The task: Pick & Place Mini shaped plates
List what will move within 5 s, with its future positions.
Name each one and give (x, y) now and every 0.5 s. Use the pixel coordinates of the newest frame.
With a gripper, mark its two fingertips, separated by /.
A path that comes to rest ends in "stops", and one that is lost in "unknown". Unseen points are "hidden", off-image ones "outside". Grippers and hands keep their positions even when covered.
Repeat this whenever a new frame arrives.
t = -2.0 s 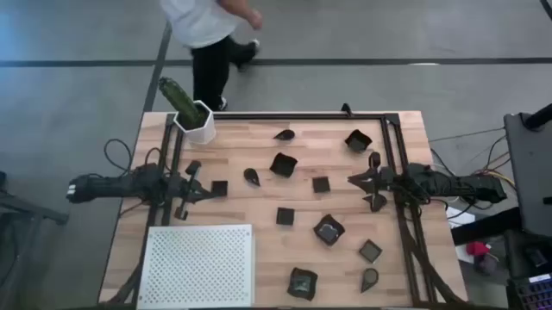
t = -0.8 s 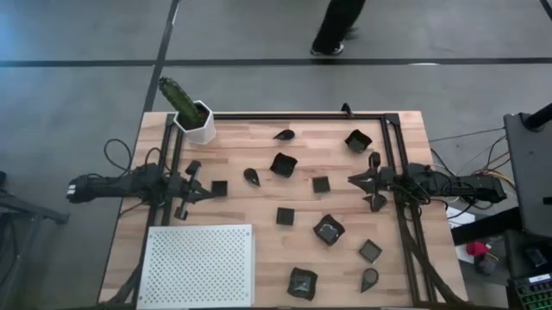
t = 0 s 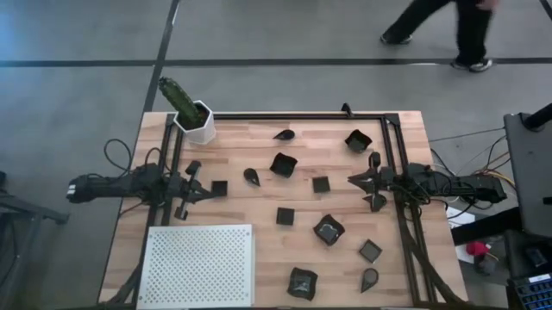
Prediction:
robot's left gripper: (217, 198)/(217, 198) (217, 198)/(217, 198) (217, 198)/(217, 198) (217, 198)/(217, 198) (215, 189)/(215, 189) (224, 165)/(224, 165) (242, 159)/(242, 159) (256, 152)/(258, 156) (266, 155)/(270, 159) (268, 159)/(272, 162) (270, 160)/(274, 162)
robot's right gripper: (348, 180)/(348, 179) (348, 180)/(348, 178) (355, 173)/(355, 171) stops

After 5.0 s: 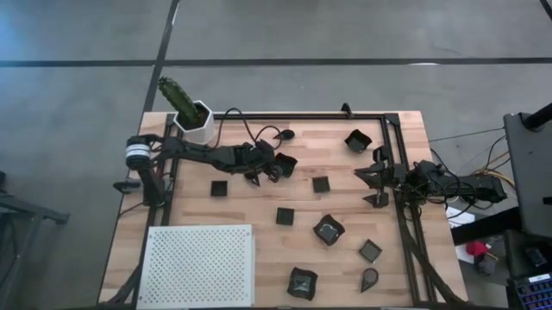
black flared square bowl: (283, 164) (283, 164) (284, 167) (281, 165) (269, 164) (248, 169) (216, 202) (189, 233) (175, 258) (166, 271) (162, 270)
robot's left gripper: (270, 160)/(274, 162) (272, 162)/(275, 164) (273, 164)/(274, 164) (273, 163)/(273, 163) (265, 154)/(265, 154) (239, 160)/(239, 160) (213, 192)/(213, 192) (189, 220)/(189, 220) (176, 246)/(176, 246) (167, 258)/(167, 258) (166, 255)/(166, 255)

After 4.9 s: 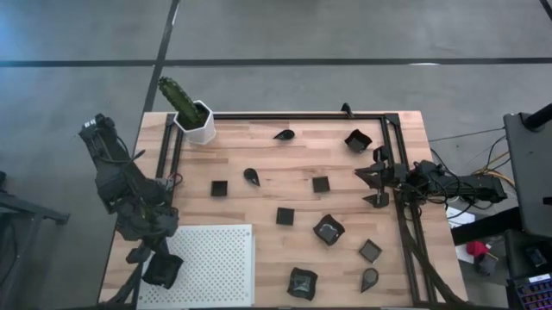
robot's left gripper: (166, 255)/(166, 255) (168, 254)/(167, 254) (165, 256)/(165, 256) (168, 254)/(168, 254) (164, 257)/(164, 257) (164, 256)/(164, 256) (163, 257)/(163, 257) (163, 257)/(163, 257) (161, 258)/(161, 258) (161, 257)/(159, 260) (160, 256)/(157, 261)

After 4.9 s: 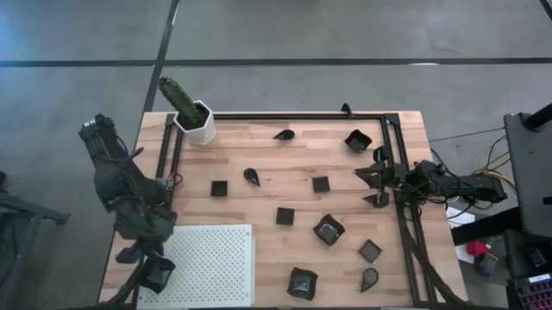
robot's left gripper: (161, 256)/(157, 261) (186, 227)/(184, 232) (204, 187)/(206, 191) (208, 180)/(211, 183) (212, 185)/(216, 187) (207, 185)/(212, 187) (207, 189)/(211, 190) (207, 191)/(211, 192) stops

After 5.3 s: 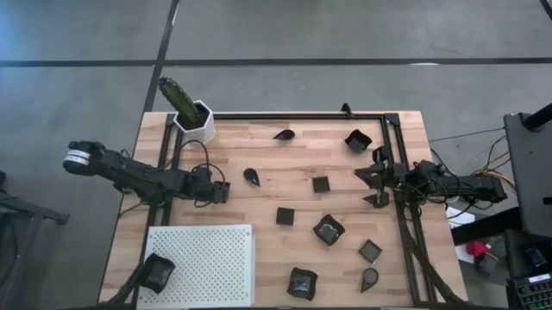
small black square plate: (222, 189) (226, 183) (227, 178) (224, 206) (208, 234) (201, 256) (198, 262) (195, 267) stops
robot's left gripper: (213, 191)/(213, 191) (218, 183)/(218, 183) (220, 173)/(220, 173) (216, 201)/(216, 201) (202, 227)/(202, 227) (197, 247)/(197, 247) (192, 258)/(192, 258) stops

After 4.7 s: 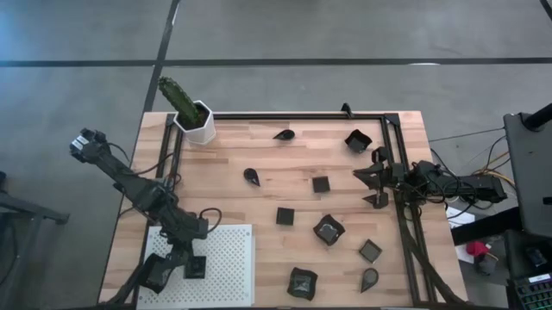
robot's left gripper: (191, 256)/(191, 260) (190, 256)/(190, 259) (208, 224)/(208, 228) (225, 183)/(227, 186) (234, 173)/(236, 177) (246, 176)/(246, 180) (248, 180)/(248, 183) (247, 178)/(247, 181) (249, 181)/(249, 181) (251, 179)/(251, 179) (243, 190)/(243, 190)
robot's right gripper: (353, 173)/(353, 172) (353, 173)/(353, 172) (355, 169)/(355, 167) (353, 161)/(354, 160) (344, 163)/(344, 161) stops

